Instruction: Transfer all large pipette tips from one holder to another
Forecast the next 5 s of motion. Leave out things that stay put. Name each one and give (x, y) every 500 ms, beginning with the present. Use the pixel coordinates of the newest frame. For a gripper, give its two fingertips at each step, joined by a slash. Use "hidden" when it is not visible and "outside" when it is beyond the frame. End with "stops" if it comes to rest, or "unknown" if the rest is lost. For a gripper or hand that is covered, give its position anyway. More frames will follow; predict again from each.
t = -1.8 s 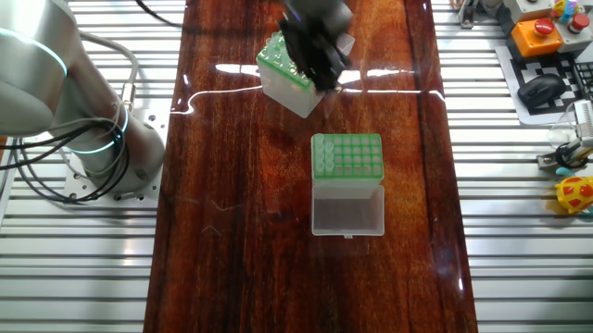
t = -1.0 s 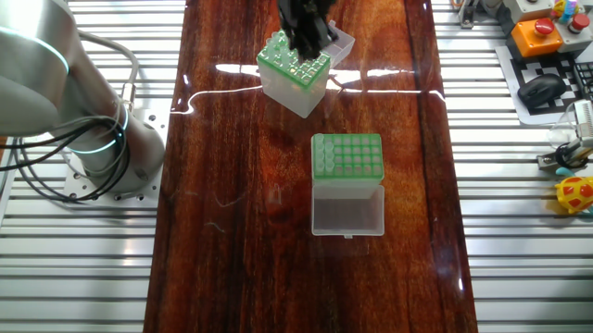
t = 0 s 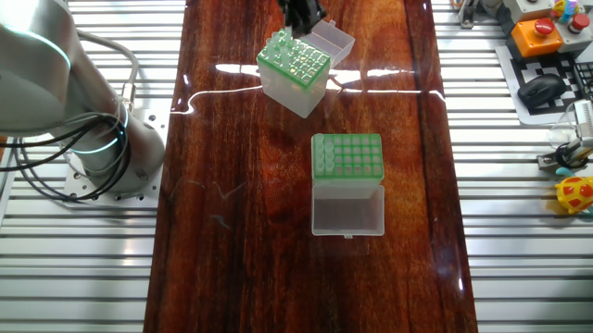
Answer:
large clear pipette tip: (292, 48) (292, 48) (292, 48) (292, 48) (292, 48) (293, 43) (296, 29) (301, 15) (306, 8) (306, 7) (313, 12)
gripper: (293, 24)/(298, 32) (296, 17)/(300, 24) (298, 21)/(302, 29) (295, 28)/(300, 36) (288, 33)/(292, 40) (292, 32)/(294, 36) (298, 13)/(301, 17) outside outside outside outside

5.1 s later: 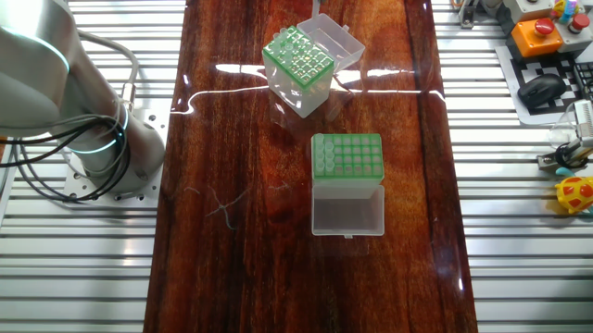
large clear pipette tip: (315, 13) (328, 31) (333, 50) (335, 76) (340, 102) (337, 115) (330, 118) stops
gripper: outside/(322, 0) (328, 20)/(332, 24) (336, 38)/(339, 42) (346, 75)/(349, 80) (348, 93)/(352, 97) (341, 97)/(344, 101) (334, 98)/(338, 102) (338, 95)/(342, 100) (338, 95)/(342, 99) (339, 94)/(342, 98) (335, 99)/(339, 103)

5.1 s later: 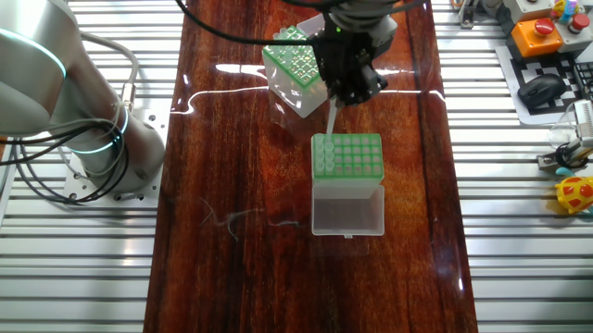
large clear pipette tip: (332, 117) (331, 124) (331, 132) (328, 150) stops
gripper: (335, 99)/(339, 103) (334, 111)/(338, 115) (332, 114)/(339, 121) (330, 102)/(345, 119) (336, 55)/(343, 63) (335, 45)/(341, 53) (305, 40)/(317, 56) (309, 44)/(316, 52) (286, 50)/(298, 64) (279, 54)/(290, 68) (281, 57)/(292, 71)

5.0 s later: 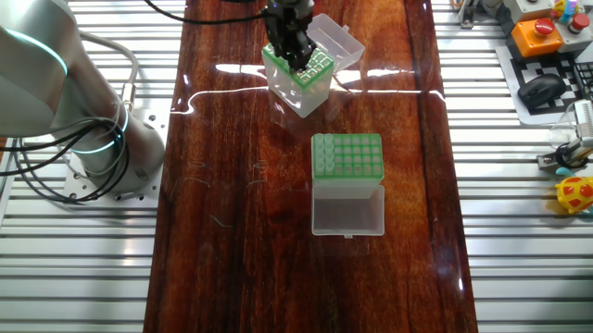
large clear pipette tip: (290, 60) (290, 63) (292, 58) (294, 54) (296, 48) (299, 41) (302, 35) (308, 31) (310, 34) (326, 59) (334, 74)
gripper: (281, 57)/(292, 71) (286, 58)/(292, 66) (295, 50)/(298, 54) (295, 42)/(298, 45) (293, 29)/(296, 33) (298, 23)/(301, 27) (306, 12)/(309, 17) (310, 12)/(313, 16) (311, 16)/(315, 21) (327, 44)/(331, 48) (337, 62)/(341, 67)

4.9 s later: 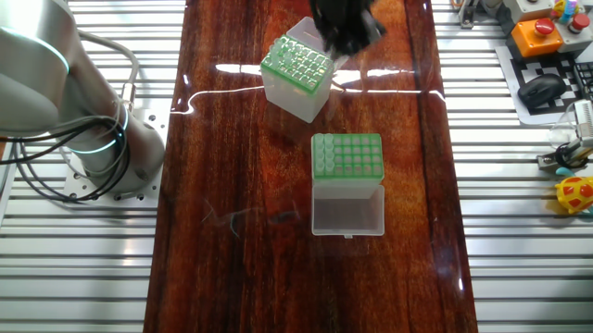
large clear pipette tip: (332, 68) (342, 98) (353, 124) (356, 141) (354, 147) (351, 150) (350, 150) (349, 156) (346, 173) stops
gripper: (331, 53)/(335, 58) (352, 83)/(356, 88) (361, 109)/(365, 114) (361, 125)/(366, 130) (354, 130)/(359, 135) (353, 130)/(358, 134) (352, 129)/(357, 134) (352, 137)/(356, 142) (351, 135)/(359, 144) (343, 100)/(367, 127) (332, 66)/(352, 92)

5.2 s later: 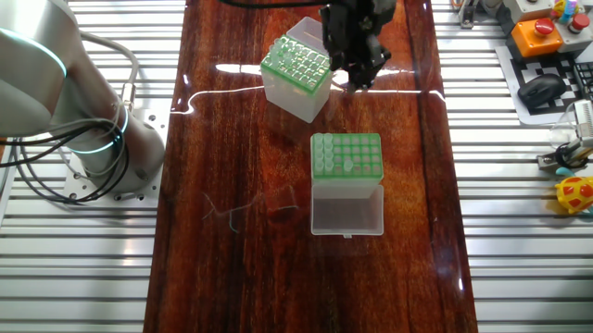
large clear pipette tip: (290, 61) (290, 61) (290, 61) (290, 61) (290, 61) (290, 61) (290, 61) (290, 61) (290, 62) (293, 57) (299, 43)
gripper: (336, 68)/(353, 90) (315, 48)/(329, 64) (307, 41)/(320, 58) (294, 32)/(304, 48) (295, 35)/(305, 51) (291, 44)/(300, 59) (283, 47)/(292, 63) (283, 51)/(292, 66) (286, 56)/(290, 63) (290, 42)/(293, 46) (299, 22)/(302, 27)

